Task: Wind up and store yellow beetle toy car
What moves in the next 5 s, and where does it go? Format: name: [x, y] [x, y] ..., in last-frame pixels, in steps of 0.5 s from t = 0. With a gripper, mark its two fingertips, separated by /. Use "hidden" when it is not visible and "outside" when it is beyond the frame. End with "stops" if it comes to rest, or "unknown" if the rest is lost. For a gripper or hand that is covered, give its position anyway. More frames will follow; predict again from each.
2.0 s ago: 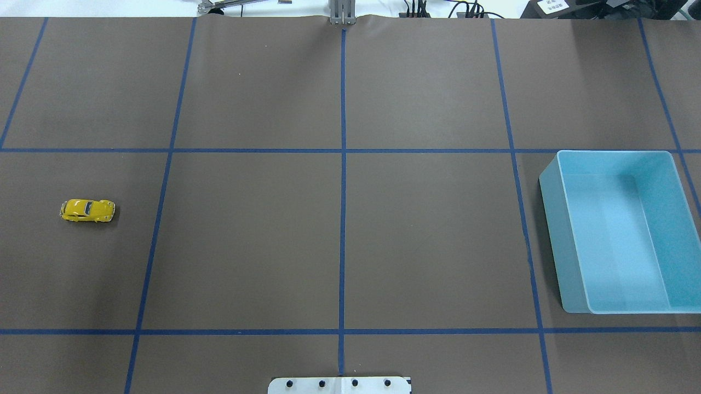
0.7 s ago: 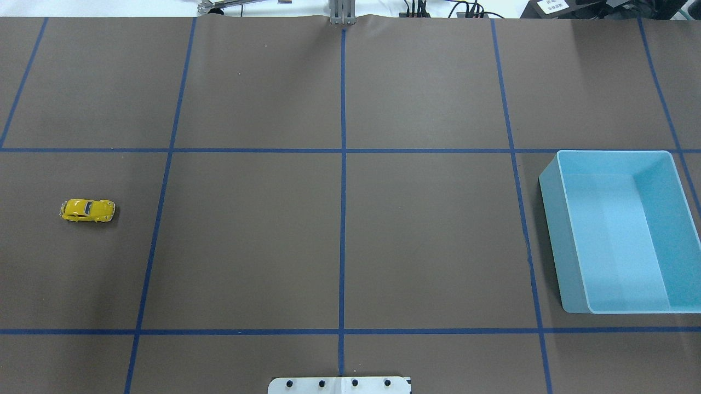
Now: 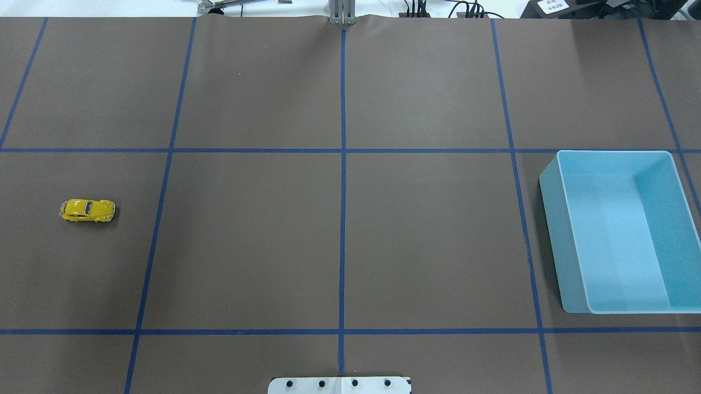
robot's left gripper: outside outside outside [7, 164]/[8, 210] [36, 170]/[26, 217] [58, 167]/[46, 212] [62, 171]/[51, 216] [75, 172]/[64, 214] [82, 176]/[70, 217] [96, 178]/[84, 216] [95, 180]/[84, 217]

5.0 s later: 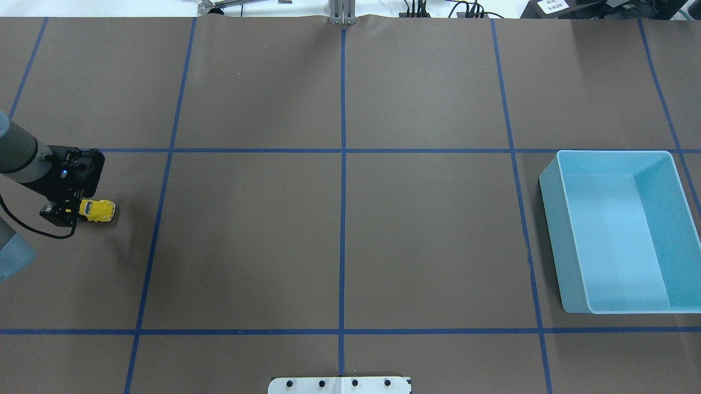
yellow beetle toy car: [88, 210] [88, 210] [88, 210] [88, 210] [88, 210] [88, 210] [88, 210] [89, 211] [88, 214] [94, 217] [105, 218]
robot's left gripper: [95, 180]/[84, 217] [101, 179]/[90, 215] [105, 182]/[93, 218] [105, 188]/[92, 223] [104, 189]/[92, 224] [103, 192]/[90, 225] [104, 194]/[92, 223] [100, 200]/[91, 222] [98, 205]/[89, 225] [105, 208]/[96, 228] [117, 210]/[107, 230]

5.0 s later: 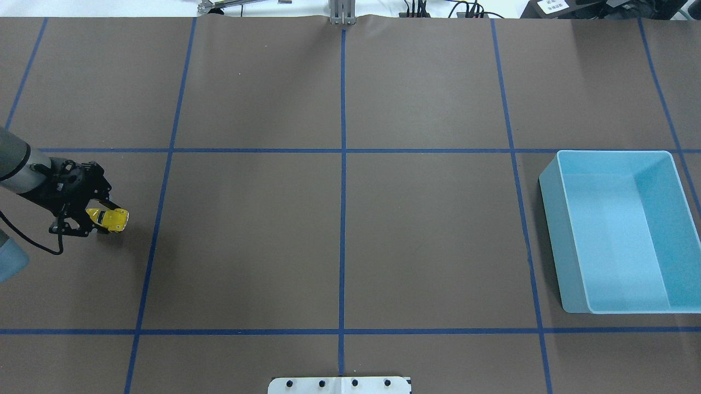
yellow beetle toy car: [104, 219] [118, 211] [125, 207] [125, 207] [125, 209] [124, 211] [119, 216] [114, 218] [107, 217] [98, 215] [91, 213]
robot's left gripper: [116, 210]/[106, 230] [131, 203]/[122, 222] [137, 199]/[129, 218] [136, 200]/[129, 219] [136, 201]/[128, 220] [135, 203]/[127, 222] [130, 208]/[121, 227] [126, 210]/[117, 229] [119, 209]/[110, 229] [110, 206]/[100, 226] [104, 206]/[94, 225]

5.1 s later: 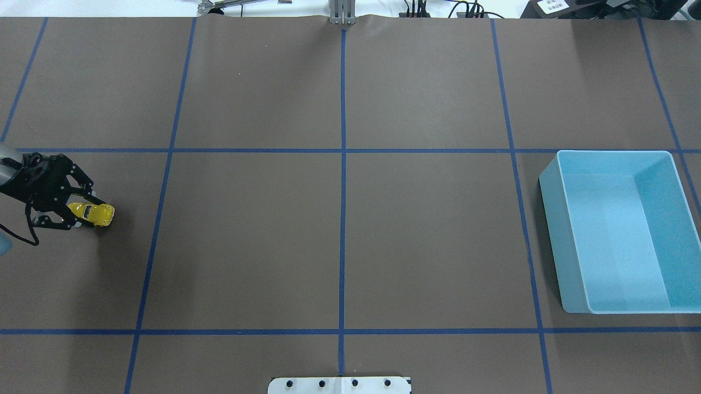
yellow beetle toy car: [90, 213] [82, 214] [79, 214] [105, 217] [174, 225] [212, 229] [230, 231] [249, 234] stops
robot's left gripper: [102, 206]/[93, 225] [94, 207]/[84, 226] [88, 206]/[78, 225] [84, 192]/[66, 227] [80, 190]/[62, 226] [78, 188]/[60, 224] [73, 184]/[55, 220] [66, 178]/[51, 214] [42, 163]/[36, 199] [1, 147]/[4, 180] outside

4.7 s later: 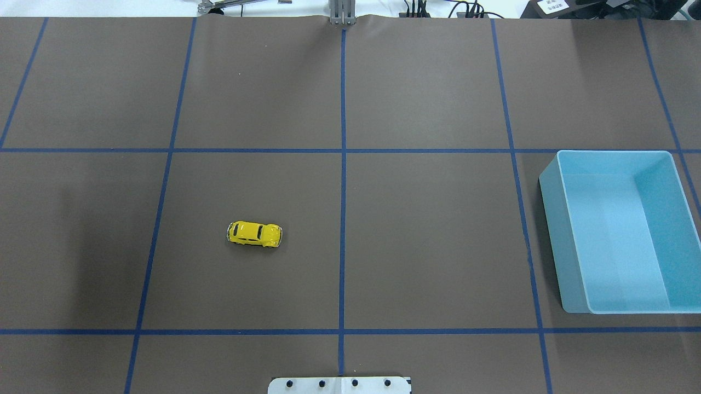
robot's right gripper: outside outside [591, 92]/[625, 68] [527, 104]/[553, 75] [457, 121]/[477, 86] [407, 141]/[422, 102] [381, 172]/[389, 130] [326, 209]/[331, 164] [284, 228]/[288, 183] [260, 248]/[263, 206] [260, 257]/[263, 217]

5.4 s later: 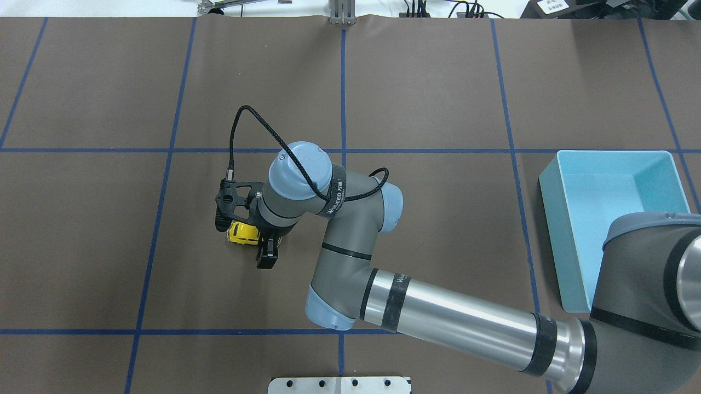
yellow beetle toy car: [254, 234] [254, 234] [252, 239] [248, 247] [273, 214] [305, 169] [382, 133] [487, 118] [580, 130] [625, 174] [623, 224]
robot's right gripper: [260, 256]/[263, 216] [257, 257]/[260, 218] [260, 267]/[263, 228] [257, 265]/[260, 233] [248, 251]/[251, 230] [287, 189]/[291, 169] [383, 139]/[387, 121] [486, 123]/[489, 106] [583, 139]/[587, 124] [647, 179]/[650, 165] [675, 207]/[679, 181]

